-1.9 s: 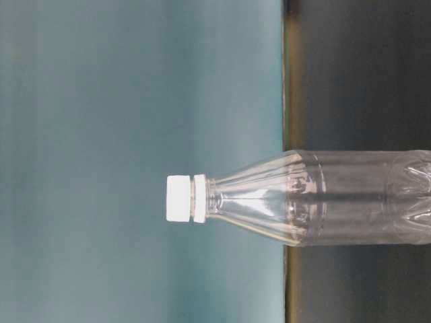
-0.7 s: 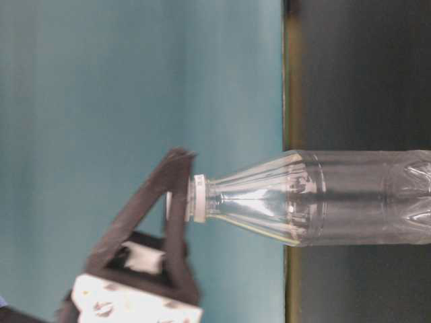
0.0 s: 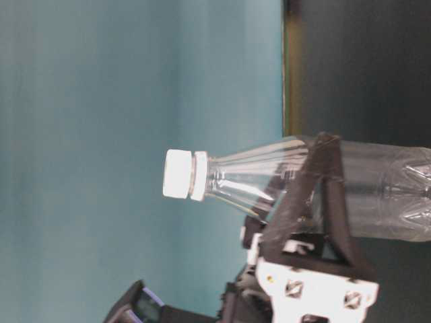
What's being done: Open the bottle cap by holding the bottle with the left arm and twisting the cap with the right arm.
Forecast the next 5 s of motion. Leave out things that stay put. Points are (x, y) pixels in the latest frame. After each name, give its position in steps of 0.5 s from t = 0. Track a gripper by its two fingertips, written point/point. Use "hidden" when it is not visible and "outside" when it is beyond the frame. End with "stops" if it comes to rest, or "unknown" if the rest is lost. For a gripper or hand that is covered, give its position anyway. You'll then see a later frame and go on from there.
clear plastic bottle: (315, 186) (317, 205) stops
white bottle cap: (177, 174) (177, 208) (178, 205) (178, 205) (178, 206) (178, 207) (178, 205) (178, 201) stops
left gripper: outside outside outside (48, 137)/(104, 83) (120, 212)/(153, 146) (160, 235)/(178, 178) (172, 219)/(182, 187) (174, 205)/(177, 193) (178, 197)/(175, 199) (182, 189)/(173, 205) (173, 191)/(166, 203)
right gripper: (329, 136)/(286, 166) (416, 161)/(364, 186) (418, 161)/(362, 185) (418, 161)/(362, 185) (419, 161)/(363, 186) (419, 161)/(363, 186) (419, 161)/(363, 185) (418, 161)/(363, 185) stops

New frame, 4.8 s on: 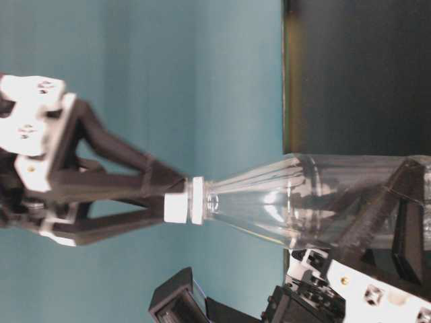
left gripper: (184, 184)/(172, 209) (155, 203)/(157, 193) (126, 223)/(143, 177) (121, 230)/(143, 171) (151, 221)/(165, 177) (174, 208)/(179, 187) (175, 190)/(171, 204) (176, 186)/(170, 207) (175, 183)/(170, 205) (166, 179)/(169, 199) (111, 204)/(129, 166)

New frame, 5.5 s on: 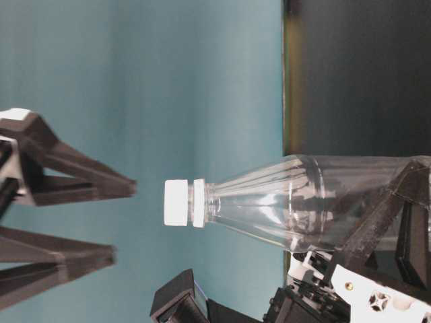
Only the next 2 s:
left gripper: (114, 255)/(135, 188) (165, 237)/(175, 174) (186, 221)/(191, 185) (186, 208)/(183, 188) (187, 193)/(181, 205)

